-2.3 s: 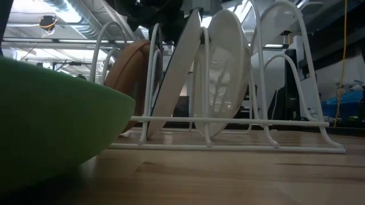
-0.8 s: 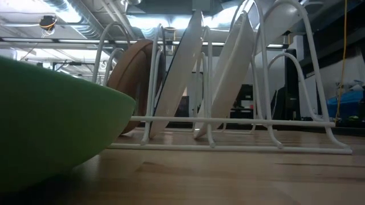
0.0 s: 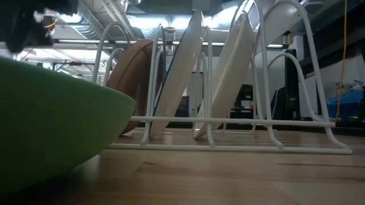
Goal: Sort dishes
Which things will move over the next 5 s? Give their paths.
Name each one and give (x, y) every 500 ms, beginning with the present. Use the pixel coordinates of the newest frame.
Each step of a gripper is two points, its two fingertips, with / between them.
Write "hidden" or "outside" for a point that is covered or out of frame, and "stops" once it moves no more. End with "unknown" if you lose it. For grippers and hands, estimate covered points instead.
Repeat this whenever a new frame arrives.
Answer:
green plate: (40, 122) (40, 122) (38, 124) (36, 124) (9, 50) hidden hidden hidden (246, 6) (257, 25) (252, 51)
left gripper: (15, 53)/(51, 43) (3, 80)/(44, 73) (5, 100)/(23, 94) (8, 102)/(17, 98) (4, 64)/(10, 68) outside outside outside outside (235, 7)/(233, 4) (237, 18)/(235, 14)

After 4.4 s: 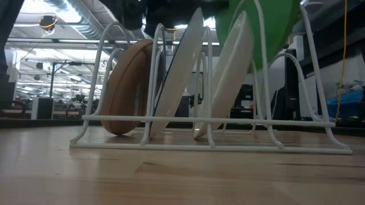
green plate: (258, 20) (253, 46) (256, 56) (266, 53) (269, 52) (268, 58) (266, 67) stops
blue-rimmed white plate: (177, 74) (177, 74) (178, 73) (179, 71) (178, 71) (176, 71) (171, 69) (176, 72) stops
left gripper: (235, 5)/(233, 2) (237, 16)/(234, 12) (241, 13)/(238, 10) (246, 3)/(243, 0) (247, 1)/(236, 2) (245, 0)/(217, 8) (234, 0)/(204, 17) outside outside outside (89, 25)/(67, 47)

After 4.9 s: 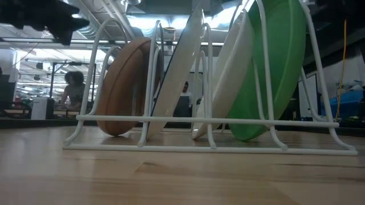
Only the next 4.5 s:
left gripper: (90, 23)/(68, 45) (88, 36)/(65, 54) (86, 48)/(62, 61) (83, 58)/(59, 67) (81, 64)/(58, 71) stops
right gripper: (325, 11)/(349, 20) outside outside outside (323, 32)/(342, 42) (314, 57)/(334, 68) (305, 63)/(326, 72) (302, 64)/(325, 71) stops

